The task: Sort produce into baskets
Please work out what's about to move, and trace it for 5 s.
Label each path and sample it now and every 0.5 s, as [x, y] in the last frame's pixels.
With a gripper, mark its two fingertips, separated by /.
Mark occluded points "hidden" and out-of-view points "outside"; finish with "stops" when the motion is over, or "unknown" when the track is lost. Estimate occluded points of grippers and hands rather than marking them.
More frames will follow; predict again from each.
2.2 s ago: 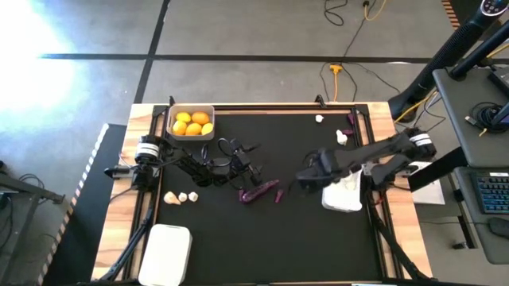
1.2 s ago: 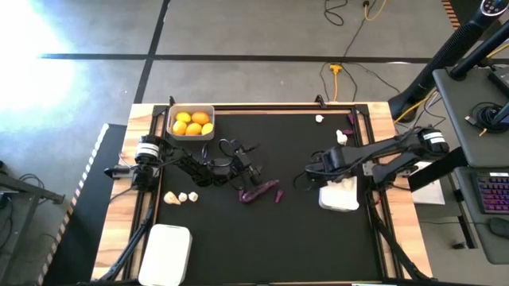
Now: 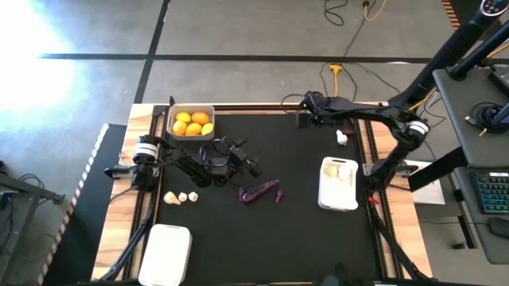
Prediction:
right gripper: [315, 112]/[312, 126] [317, 113]/[314, 124] [319, 114]/[317, 122] [316, 125]/[315, 132] [319, 140]/[319, 149] [328, 155]/[328, 166] [332, 162]/[333, 175] [324, 141]/[323, 155] [339, 128]/[336, 142] [343, 131]/[340, 142] [341, 129]/[338, 138]

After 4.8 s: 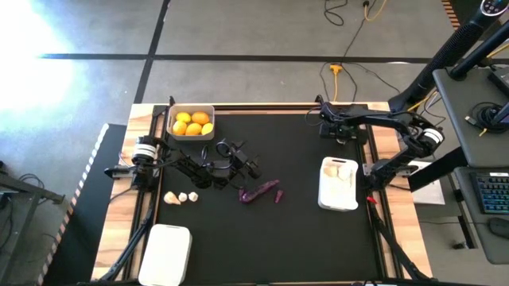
left gripper: [246, 141]/[259, 154] [246, 141]/[259, 154] [246, 141]/[259, 154] [246, 141]/[259, 154] [246, 141]/[259, 154] [246, 141]/[259, 154] [249, 140]/[262, 157] [262, 128]/[278, 142] [278, 86]/[295, 93] [290, 129]/[297, 151] [269, 180]/[281, 193]
right gripper: [343, 133]/[340, 141] [338, 123]/[336, 132] [318, 132]/[317, 141] [329, 177]/[332, 185] [332, 186]/[337, 195] [334, 185]/[340, 196] [329, 182]/[336, 198] [322, 179]/[328, 197] [324, 176]/[329, 195] [324, 178]/[324, 195] [313, 180]/[309, 193]

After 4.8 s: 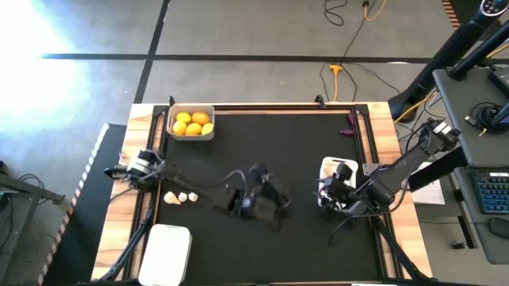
large purple eggplant: hidden hidden [259, 191] [262, 192] [263, 192] hidden hidden hidden hidden hidden [164, 256]
left gripper: [274, 178]/[288, 191] [261, 184]/[271, 198] [252, 188]/[259, 201] [254, 190]/[259, 200] [241, 204]/[246, 212] [204, 237]/[209, 242] [186, 248]/[192, 253] [172, 255]/[180, 257] [160, 259]/[171, 261] [161, 255]/[176, 257] [196, 220]/[210, 231]
right gripper: [316, 180]/[313, 193] [309, 181]/[305, 193] [305, 181]/[300, 192] stops

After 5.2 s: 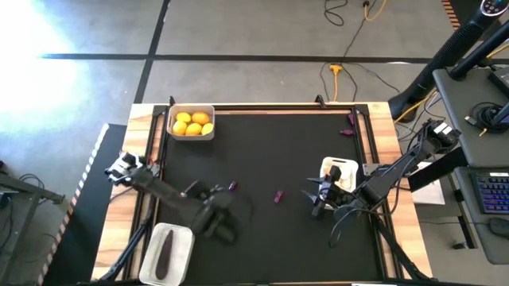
small dark purple eggplant: [231, 188] hidden hidden hidden [218, 167] [212, 155] hidden hidden hidden hidden hidden
left gripper: [220, 199]/[231, 214] [227, 180]/[235, 195] [227, 182]/[233, 193] [220, 175]/[226, 185] [214, 169]/[224, 180] [209, 164]/[221, 176] [208, 154]/[215, 168] [208, 148]/[212, 163] [208, 148]/[211, 162] [209, 150]/[212, 160] [213, 148]/[215, 155]

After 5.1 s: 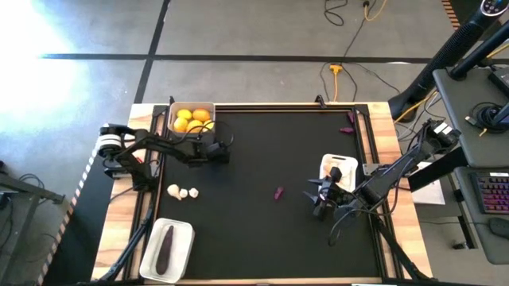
left gripper: [214, 148]/[216, 154] [221, 165]/[224, 172] [189, 211]/[194, 212] [172, 238]/[178, 236] [174, 237]/[183, 235] [175, 236]/[187, 232] [197, 227]/[209, 225] [244, 209]/[253, 218] [270, 194]/[280, 206] [275, 191]/[283, 202] [275, 191]/[282, 200]

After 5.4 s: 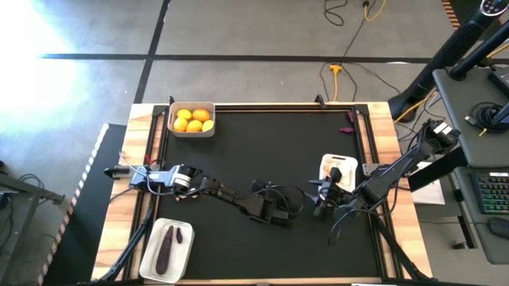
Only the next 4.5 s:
large purple eggplant: [165, 251] [165, 251] [165, 251] [165, 251] [165, 251] [168, 249] [184, 242] [191, 238] stops
small dark purple eggplant: [179, 235] [179, 235] [179, 235] hidden hidden hidden hidden [216, 225] stops
white rectangular basket: [167, 250] [167, 250] [167, 250] [167, 250] [167, 250] [171, 249] [191, 243] [199, 240] stops
left gripper: [275, 191]/[281, 198] [267, 200]/[272, 206] [242, 223]/[247, 228] [206, 242]/[213, 245] [181, 240]/[188, 242] [182, 237]/[192, 241] [206, 219]/[219, 225] [243, 170]/[261, 186] [269, 144]/[281, 160] [278, 145]/[281, 156]

